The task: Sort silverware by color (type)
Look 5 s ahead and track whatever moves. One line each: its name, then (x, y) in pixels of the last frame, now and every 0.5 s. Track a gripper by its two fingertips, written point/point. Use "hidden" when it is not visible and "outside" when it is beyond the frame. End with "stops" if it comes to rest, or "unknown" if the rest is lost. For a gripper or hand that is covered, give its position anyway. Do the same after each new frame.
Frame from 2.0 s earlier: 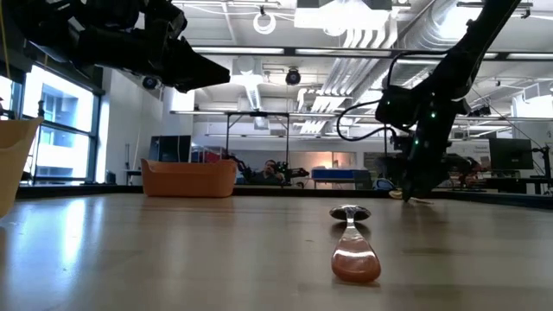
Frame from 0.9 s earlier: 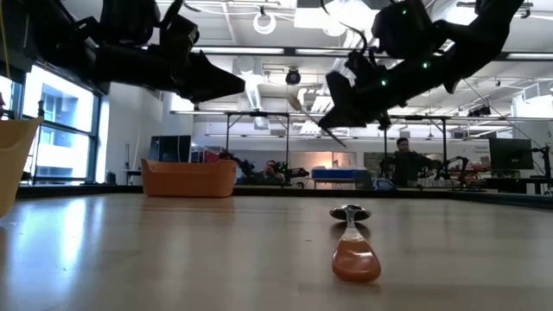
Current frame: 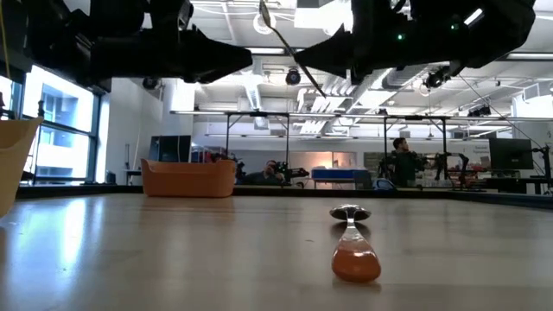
gold spoon: (290, 49) (289, 31) (291, 31) (287, 28) (229, 19) (97, 33) (17, 6) (24, 16) (130, 78) (185, 104) (199, 124)
robot's left gripper: (252, 60)/(251, 56) (281, 23)/(277, 12) (303, 10)/(302, 5) (297, 5)/(297, 5) outside (149, 27)/(149, 26) outside outside (151, 99)/(151, 99) (188, 112)/(188, 112) (211, 132)/(211, 132)
robot's right gripper: (297, 59)/(297, 59) (297, 38)/(297, 38) (297, 40)/(297, 40) (298, 41)/(299, 44) (303, 58)/(310, 61) (312, 73)/(313, 73) (312, 80)/(312, 80) (312, 81)/(312, 81) (323, 61)/(323, 61) (353, 64)/(353, 64) (347, 100)/(347, 100)

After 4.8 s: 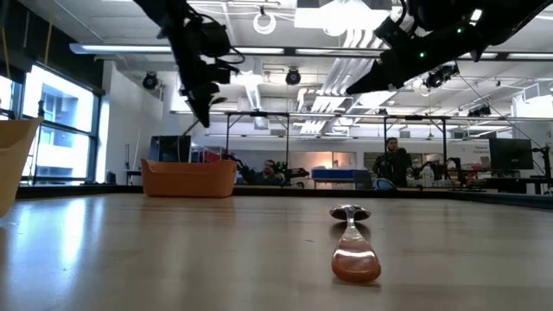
gold spoon: (202, 117) (194, 136) (189, 152) (193, 157) (197, 161) hidden hidden hidden hidden hidden hidden
robot's left gripper: (203, 125)/(203, 125) (203, 146)/(203, 146) (190, 163)/(190, 163) (189, 176)/(189, 176) (189, 176)/(189, 176) (189, 176)/(189, 176) (198, 133)/(200, 134) (218, 118)/(218, 118) (217, 99)/(216, 98) (212, 92)/(211, 90) (206, 96)/(204, 94)
robot's right gripper: (347, 90)/(347, 90) (347, 105)/(347, 105) (346, 102)/(346, 102) (345, 100)/(345, 100) (345, 100)/(345, 100) (344, 99)/(344, 99) (342, 95)/(342, 95) (337, 82)/(337, 82) (352, 115)/(350, 124) (378, 152)/(349, 154) (377, 218)/(332, 207)

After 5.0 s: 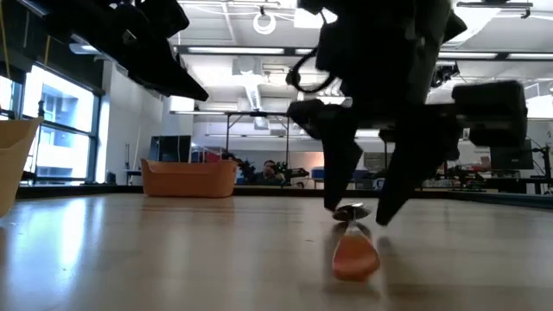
silver spoon with orange handle: (354, 244) (316, 184) (291, 148) (286, 145) (281, 143) (264, 130) (186, 61) (9, 12) hidden hidden hidden
robot's left gripper: (206, 96)/(204, 94) (208, 105)/(206, 103) (246, 113)/(241, 97) (241, 137)/(235, 126) (229, 135)/(227, 131) (210, 135)/(210, 135) (114, 59)/(114, 59) outside outside outside outside
robot's right gripper: (377, 218)/(332, 207) (334, 222)/(331, 221) (318, 155)/(318, 155) (305, 152)/(305, 152) (299, 147)/(299, 147) (296, 132)/(292, 127) (301, 109)/(301, 109) stops

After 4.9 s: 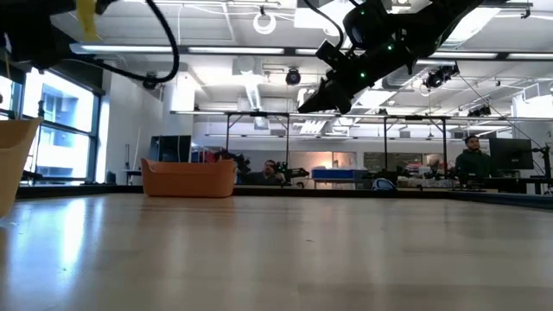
robot's left gripper: outside outside outside outside (16, 84)/outside (245, 73)/(245, 73) (258, 71)/(258, 70) (234, 79)/(234, 79) (189, 79)/(189, 79) (166, 87)/(166, 87) (150, 82)/(150, 82)
robot's right gripper: (299, 110)/(299, 110) (299, 110)/(299, 110) (299, 110)/(299, 110) (300, 112)/(300, 112) (298, 110)/(298, 110) (310, 120)/(310, 120) (352, 114)/(352, 114) (391, 112)/(391, 112) (406, 107)/(406, 107) (422, 95)/(422, 95) (421, 93)/(421, 93)

